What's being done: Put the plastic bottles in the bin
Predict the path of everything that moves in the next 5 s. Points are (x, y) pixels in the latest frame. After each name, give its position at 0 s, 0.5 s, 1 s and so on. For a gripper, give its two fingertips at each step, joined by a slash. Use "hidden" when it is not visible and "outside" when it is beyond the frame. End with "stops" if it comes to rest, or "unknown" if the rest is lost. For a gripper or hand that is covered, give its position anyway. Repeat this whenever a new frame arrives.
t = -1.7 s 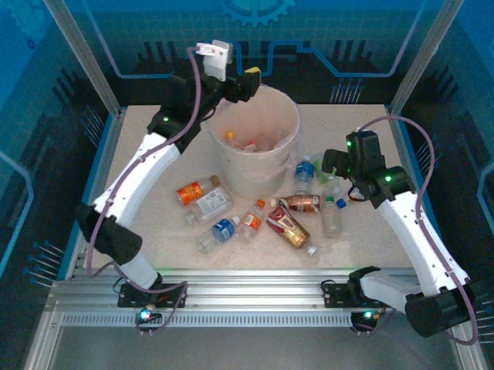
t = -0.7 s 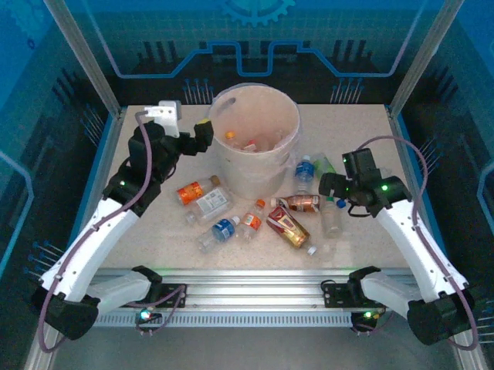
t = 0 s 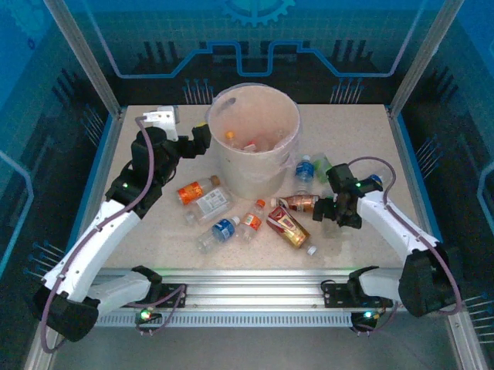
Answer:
clear bottle with green neck band: (330, 216) (331, 216) (332, 215) (335, 196) (340, 164) (318, 143) (289, 123) (259, 103) (256, 115) (257, 127) (259, 136)
robot's left gripper: (170, 125)/(202, 124) (169, 125)/(200, 123) (167, 126)/(199, 123) (166, 127)/(197, 123) (167, 129)/(197, 125) (169, 137)/(198, 132) (169, 137)/(198, 132) (168, 138)/(197, 133) (169, 139)/(198, 134) (172, 144)/(201, 140) (169, 145)/(198, 140)
robot's right gripper: (320, 217)/(346, 222) (322, 218)/(344, 222) (323, 220)/(340, 223) (325, 218)/(339, 221) (328, 183)/(344, 185) (319, 120)/(336, 120) (275, 101)/(290, 99) (256, 114)/(269, 111) (253, 128)/(266, 123) (259, 142)/(271, 136) (259, 145)/(274, 138)

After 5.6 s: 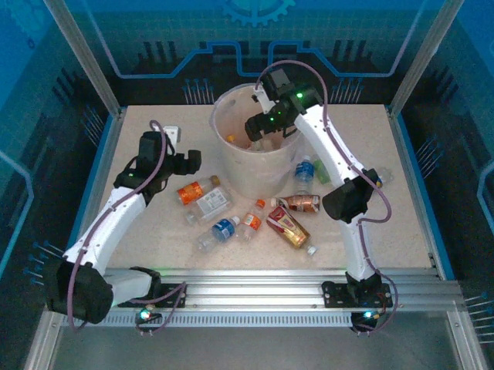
orange-label bottle with gold cap: (195, 190) (195, 190) (195, 190) (195, 190) (195, 190) (191, 185) (186, 180) (181, 172) (173, 146) (174, 118) (206, 97)
robot's left gripper: (166, 152)/(194, 154) (167, 162)/(194, 171) (172, 175)/(195, 185) (176, 178)/(196, 187) (178, 181)/(198, 189) (177, 182)/(196, 190) (176, 183)/(193, 190) (173, 179)/(187, 184) (162, 153)/(177, 156) (165, 129)/(182, 129) (198, 101)/(214, 103)
robot's right gripper: (253, 134)/(278, 123) (255, 123)/(281, 111) (276, 117)/(307, 105) (300, 129)/(334, 120) (300, 128)/(335, 121) (300, 131)/(335, 123) (301, 134)/(335, 127) (305, 136)/(339, 130) (315, 147)/(349, 144) (328, 163)/(362, 164) (338, 172)/(369, 178)

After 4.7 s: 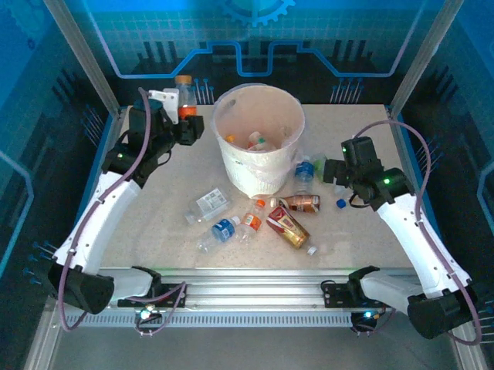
orange-label bottle with gold cap: (186, 107) (220, 89) (249, 92) (268, 106) (270, 118) (270, 126) (268, 128) (265, 130) stops
robot's left gripper: (181, 117)/(198, 118) (217, 98)/(233, 101) (245, 102)/(261, 105) (261, 117)/(276, 122) (261, 126)/(276, 131) (259, 133)/(274, 139) (255, 133)/(275, 142) (251, 125)/(276, 135) (233, 110)/(262, 119) (190, 120)/(223, 125) (173, 129)/(207, 129)
robot's right gripper: (334, 169)/(366, 173) (337, 173)/(369, 180) (338, 174)/(369, 181) (338, 175)/(369, 183) (338, 175)/(369, 183) (338, 176)/(369, 184) (340, 177)/(371, 186) (346, 179)/(375, 191) (353, 178)/(381, 193) (361, 178)/(386, 194) (361, 171)/(383, 186)

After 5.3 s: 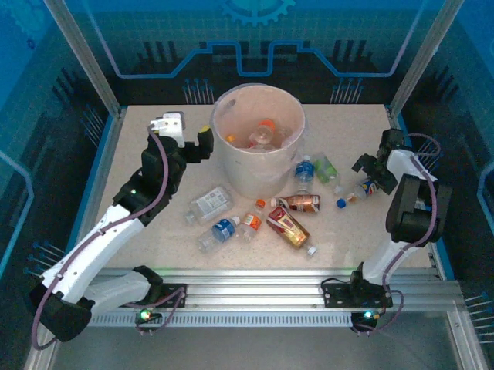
orange-label bottle with gold cap: (264, 133) (264, 133) (264, 133) (264, 133) (264, 133) (264, 133) (264, 133) (264, 133) (262, 135) (259, 136) (252, 132)
Pepsi bottle with blue cap: (365, 188) (365, 186) (365, 185) (357, 164) (346, 139) (334, 117) (301, 103) (268, 89) (258, 101) (260, 117) (262, 126)
robot's right gripper: (359, 172)/(380, 187) (355, 178)/(373, 191) (360, 181)/(369, 187) (367, 164)/(378, 169) (355, 136)/(368, 140) (327, 103)/(342, 103) (291, 78)/(307, 75) (256, 74)/(269, 70) (246, 97)/(257, 92) (251, 112)/(262, 107) (249, 121)/(262, 116)

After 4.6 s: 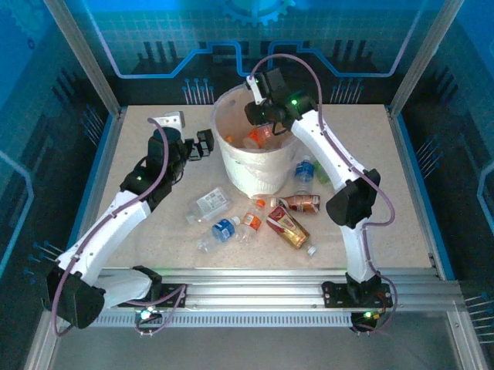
orange-label bottle with gold cap: (259, 136) (251, 131) (245, 127) stops
Pepsi bottle with blue cap: (261, 119) (262, 128) (263, 134) (264, 133) (264, 129) stops
square clear bottle with white label: (209, 205) (209, 205) (209, 205) (209, 205) (209, 205) (209, 205) (208, 202) (205, 197) (199, 190) stops
robot's left gripper: (175, 135)/(205, 132) (175, 136)/(205, 132) (171, 141)/(201, 137) (166, 151)/(197, 148) (166, 172)/(197, 173) (179, 191)/(206, 196) (193, 200)/(217, 210) (184, 193)/(210, 200) (181, 185)/(207, 190) (181, 171)/(201, 187) (189, 178)/(205, 196)
robot's right gripper: (251, 113)/(262, 109) (249, 122)/(262, 116) (250, 126)/(268, 118) (247, 127)/(271, 116) (250, 109)/(278, 99) (277, 108)/(309, 101) (300, 117)/(335, 113) (300, 120)/(335, 116) (300, 124)/(335, 121) stops

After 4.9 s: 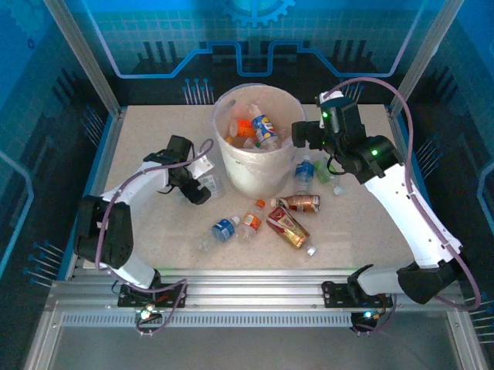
square clear bottle with white label: (201, 189) (197, 186) (193, 182) (193, 173) (207, 142) (221, 111) (237, 89) (260, 105) (265, 118) (265, 113) (266, 112)
robot's left gripper: (188, 177)/(204, 196) (188, 178)/(204, 196) (184, 175)/(201, 191) (176, 173)/(193, 183) (161, 140)/(183, 145) (178, 106)/(202, 109) (228, 89)/(250, 95) (247, 107)/(268, 114) (250, 120)/(269, 127) (248, 118)/(273, 128) (248, 103)/(274, 113)
robot's right gripper: (300, 128)/(335, 125) (301, 127)/(336, 125) (302, 128)/(336, 125) (306, 130)/(340, 128) (332, 148)/(365, 152) (325, 166)/(356, 170) (323, 168)/(353, 172) stops

